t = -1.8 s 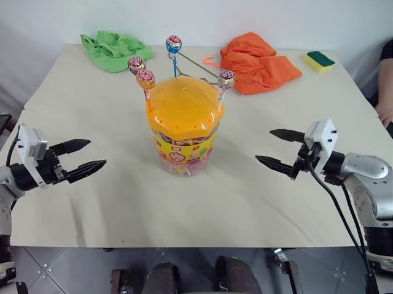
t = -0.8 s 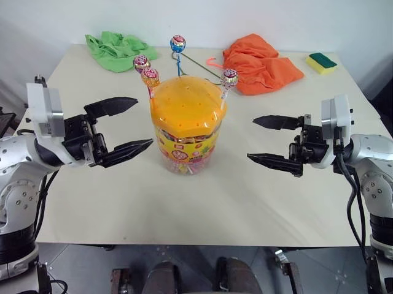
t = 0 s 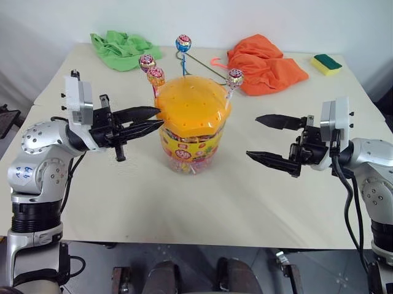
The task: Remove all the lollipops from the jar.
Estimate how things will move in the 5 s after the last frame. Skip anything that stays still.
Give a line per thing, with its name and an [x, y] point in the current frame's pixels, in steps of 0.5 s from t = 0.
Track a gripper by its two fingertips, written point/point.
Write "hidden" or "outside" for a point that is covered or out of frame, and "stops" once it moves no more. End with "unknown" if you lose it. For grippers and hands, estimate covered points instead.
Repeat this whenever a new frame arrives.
orange lollipop: [157, 85] [154, 84] [155, 84] [156, 84] [157, 81] [147, 34] [78, 41] [76, 100] [99, 137] [118, 132] [117, 132]
left gripper: [161, 110]/[165, 121] [146, 90]/[151, 100] [145, 95]/[154, 113] [157, 99]/[164, 114] [164, 94]/[167, 101] [157, 41]/[159, 45] [88, 53]/[90, 56] [76, 110]/[79, 112] [75, 134]/[88, 141] [90, 101]/[113, 123] [137, 78]/[149, 107]
right gripper: [255, 119]/[246, 153] [258, 117]/[248, 151] [259, 116]/[249, 149] [261, 116]/[250, 150] [265, 115]/[254, 151] [268, 110]/[258, 147] [265, 114]/[259, 151] [265, 113]/[260, 148] [265, 111]/[259, 145] [266, 109]/[259, 141] [271, 107]/[262, 141]

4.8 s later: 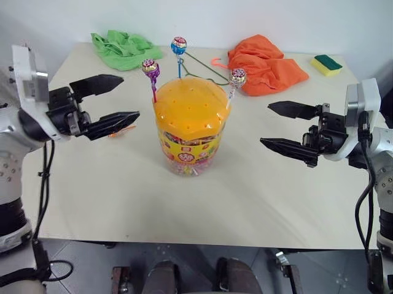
purple lollipop: [151, 77] [149, 77] [146, 73] [74, 79] [23, 157] [23, 181] [34, 174] stops
blue lollipop: [179, 53] [176, 53] [176, 53] [176, 53] [177, 53] [177, 53] [177, 53] [179, 53] [179, 53] [179, 53] [177, 16]
left gripper: [124, 80]/[140, 113] [157, 77]/[163, 99] [156, 73]/[158, 77] [80, 77]/[83, 80] [28, 155]/[30, 157] [29, 170]/[31, 173] [20, 127]/[48, 152] [133, 51]/[151, 75] [173, 46]/[187, 67] [192, 61]/[194, 66] [192, 18]/[193, 21]
right gripper: [268, 106]/[260, 140] [277, 108]/[265, 142] [279, 110]/[266, 143] [277, 108]/[265, 140] [268, 111]/[263, 146] [266, 111]/[259, 146] [268, 107]/[260, 142] [266, 99]/[257, 137] [281, 102]/[265, 140] [291, 102]/[271, 141] [303, 105]/[282, 144]

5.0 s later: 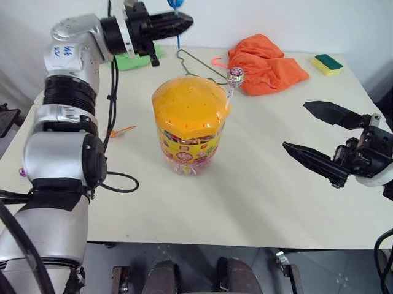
orange lollipop: [119, 131] [114, 133] [117, 132] [118, 132] [117, 132] [114, 133] [114, 133] [113, 134] stops
purple lollipop: [36, 173] hidden [33, 175] [35, 174] [33, 174] [30, 177] [30, 177] [29, 178] [30, 177] [29, 178] [26, 181]
blue lollipop: [177, 16] [91, 56] [55, 124] [59, 153] [55, 154] [51, 157] [51, 157] [49, 158] [50, 158] [49, 158] [47, 160]
white lollipop: [234, 85] [230, 85] [233, 85] [235, 85] [232, 85] [229, 77] [233, 78] [231, 78] [243, 55] [277, 60] [318, 155]
left gripper: [192, 18]/[193, 21] [103, 62]/[105, 66] [63, 128]/[66, 130] [64, 143]/[67, 146] [63, 86]/[88, 101] [111, 88]/[115, 123] [112, 92]/[114, 128] [112, 96]/[114, 132] [113, 95]/[115, 131] [112, 96]/[114, 131] [106, 98]/[109, 129]
right gripper: [303, 105]/[282, 144] [302, 102]/[287, 141] [286, 103]/[274, 139] [283, 105]/[271, 140] [276, 94]/[263, 132] [217, 93]/[206, 124] [221, 100]/[212, 138] [233, 98]/[223, 118] [228, 60]/[222, 73] [259, 62]/[258, 65] [311, 159]/[309, 162]

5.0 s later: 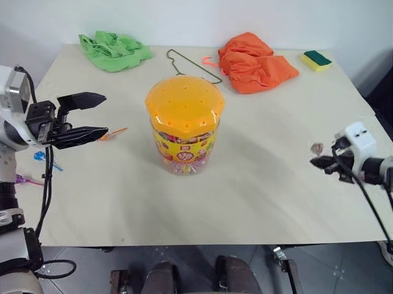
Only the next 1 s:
left gripper: [106, 98]/[109, 129] [109, 111]/[111, 143] [107, 126]/[113, 150]
right gripper: [311, 159]/[309, 162] [305, 166]/[302, 168] [293, 151]/[278, 172]

